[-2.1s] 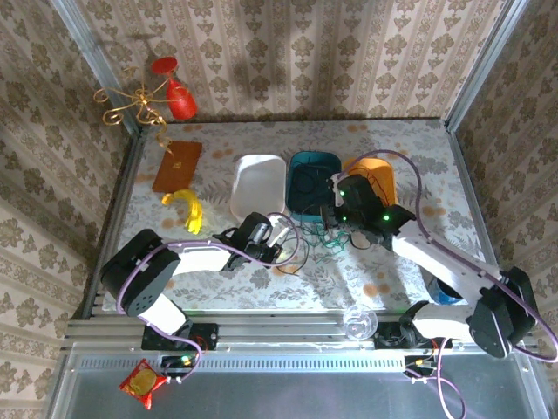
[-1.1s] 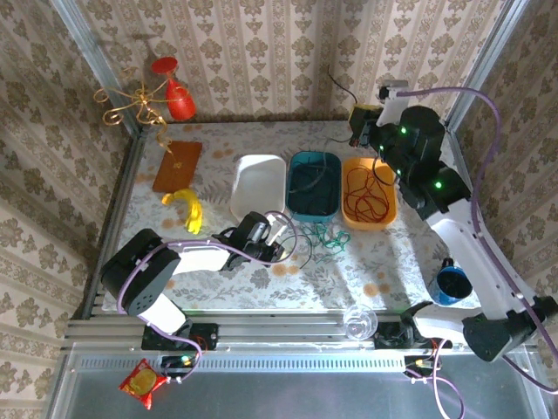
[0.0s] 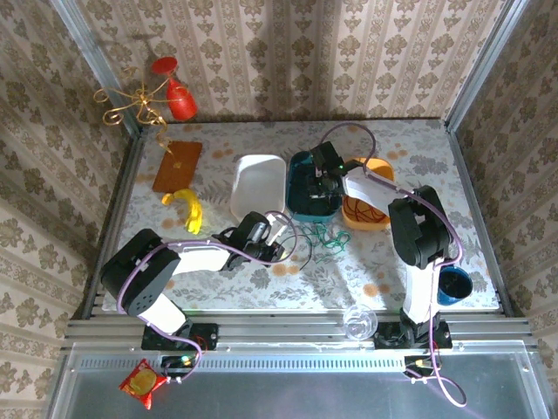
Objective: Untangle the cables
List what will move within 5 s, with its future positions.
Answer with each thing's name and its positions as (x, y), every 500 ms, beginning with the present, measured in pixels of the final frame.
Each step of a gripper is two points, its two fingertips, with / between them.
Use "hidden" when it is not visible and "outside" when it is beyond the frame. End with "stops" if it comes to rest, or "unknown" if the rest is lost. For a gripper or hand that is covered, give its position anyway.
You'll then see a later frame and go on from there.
black cable: (296, 246) (293, 245) (288, 243) (287, 243) (287, 243) (289, 244) (292, 247) (296, 252) (301, 245) (304, 198) (308, 173)
green cable: (312, 234) (313, 234) (314, 234) (314, 234) (314, 235) (314, 237) (314, 238) (313, 243) (311, 247) stops
robot's left gripper: (275, 245)/(281, 249) (273, 235)/(279, 240) (242, 216)/(251, 218) (237, 219)/(247, 221) (236, 218)/(246, 219) (232, 219)/(242, 221) (228, 217)/(238, 218) (227, 218)/(238, 219) (231, 219)/(241, 220) (235, 221)/(246, 223) (238, 223)/(248, 225)
robot's right gripper: (315, 190)/(318, 189) (314, 171)/(327, 171) (286, 224)/(297, 222) (279, 223)/(290, 221) (286, 240)/(297, 236) (274, 256)/(286, 244) (269, 256)/(278, 243) (280, 259)/(281, 259) (279, 231)/(280, 230) (295, 165)/(295, 165) (308, 160)/(309, 160)

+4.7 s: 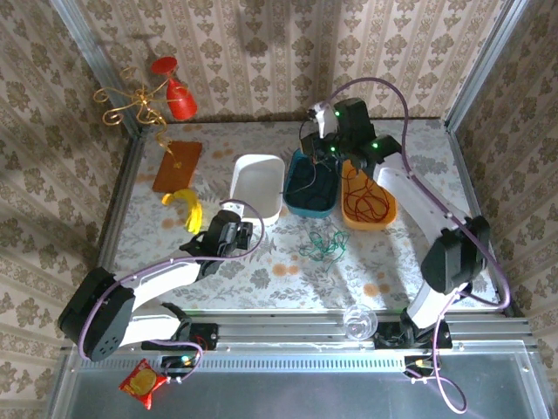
green cable: (331, 246) (331, 246) (331, 246) (332, 243) (334, 234) (336, 226) (314, 209) (275, 188) (262, 189) (265, 192) (266, 192)
green cable: (321, 244) (321, 244) (321, 244) (320, 243) (317, 241) (315, 238) (313, 237) stops
robot's left gripper: (237, 222)/(247, 224) (238, 222)/(249, 224) (252, 221)/(263, 225) (304, 228)/(312, 237) (316, 236)/(321, 241) (314, 239)/(314, 239) (297, 236)/(302, 241) (244, 191)/(261, 193) (228, 210)/(248, 213) (286, 224)/(300, 236) (301, 230)/(310, 241)
robot's right gripper: (302, 145)/(302, 144) (315, 164)/(315, 163) (320, 170)/(332, 169) (344, 237)/(357, 238) (344, 239)/(346, 240) (345, 224)/(346, 224) (356, 200)/(357, 200) (296, 178)/(297, 178) (267, 175)/(274, 176) (313, 224)/(324, 224) (321, 237)/(329, 237)

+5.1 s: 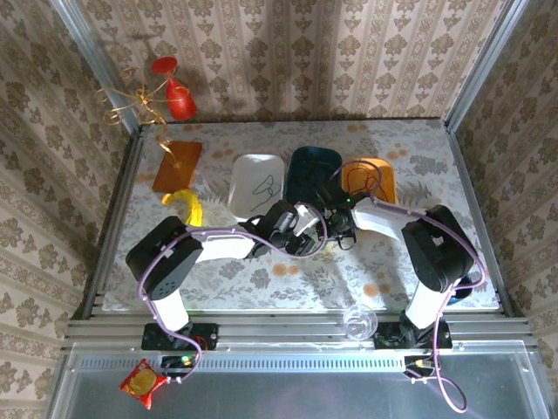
green cable: (311, 236) (316, 237) (321, 226) (331, 218) (347, 209) (342, 185) (309, 185) (294, 189) (277, 190) (266, 189) (264, 191)
robot's left gripper: (302, 232)/(311, 241) (308, 240)/(308, 240) (302, 237)/(302, 237) (300, 238)/(301, 238) (299, 240)/(299, 240) (291, 244)/(291, 244) (278, 215)/(292, 225) (265, 191)/(273, 195) (276, 192)/(276, 192) (241, 183)/(257, 183) (197, 176)/(227, 174)
robot's right gripper: (324, 237)/(326, 237) (330, 229)/(330, 229) (349, 208)/(349, 208) (374, 195)/(375, 195) (418, 189)/(418, 189) (412, 175)/(412, 176) (360, 163)/(361, 163) (337, 173)/(338, 173) (300, 191)/(301, 191) (266, 173)/(267, 173) (277, 176)/(277, 176)

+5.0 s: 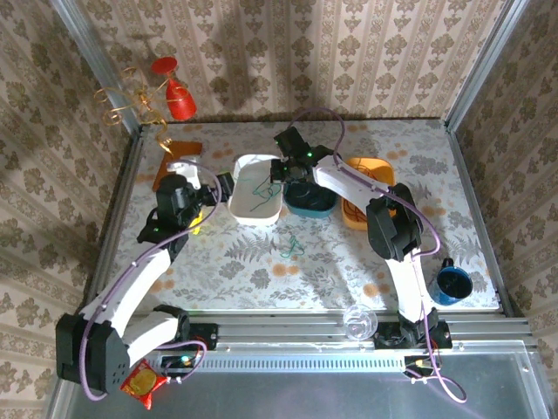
green cable: (292, 248) (292, 248) (292, 248) (292, 248) (292, 248) (290, 237) (286, 221) (287, 220) (295, 208) (294, 199) (282, 194)
robot's left gripper: (196, 176)/(226, 174) (187, 192)/(218, 188) (189, 196)/(220, 193) (262, 221)/(282, 237) (290, 235)/(299, 243) (297, 233)/(297, 234) (291, 211)/(291, 211) (288, 208)/(288, 208) (273, 197)/(273, 197) (265, 193)/(266, 193) (240, 196)/(258, 198)
robot's right gripper: (277, 177)/(277, 177) (278, 189)/(279, 189) (273, 178)/(284, 185) (307, 202)/(319, 204) (329, 214)/(342, 217) (330, 216)/(342, 218) (303, 212)/(312, 213) (297, 220)/(297, 220) (325, 205)/(325, 205) (322, 194)/(322, 194) (288, 176)/(288, 176)

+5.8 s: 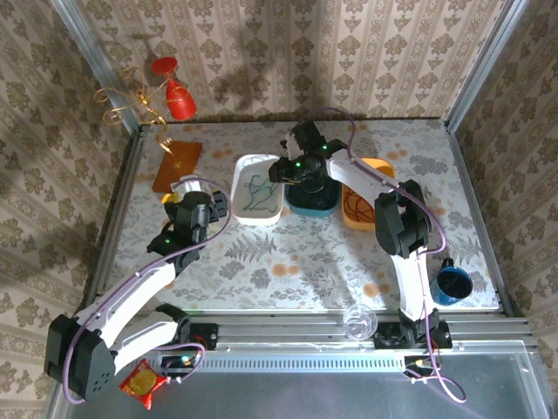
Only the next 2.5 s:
robot's left gripper: (180, 199)/(214, 192) (175, 202)/(208, 194) (133, 232)/(165, 217) (140, 226)/(171, 217) (158, 204)/(188, 200) (160, 200)/(191, 196)
robot's right gripper: (271, 180)/(281, 181) (298, 175)/(311, 175) (375, 201)/(409, 202) (379, 198)/(410, 200) (375, 197)/(405, 197) (374, 197)/(404, 197)

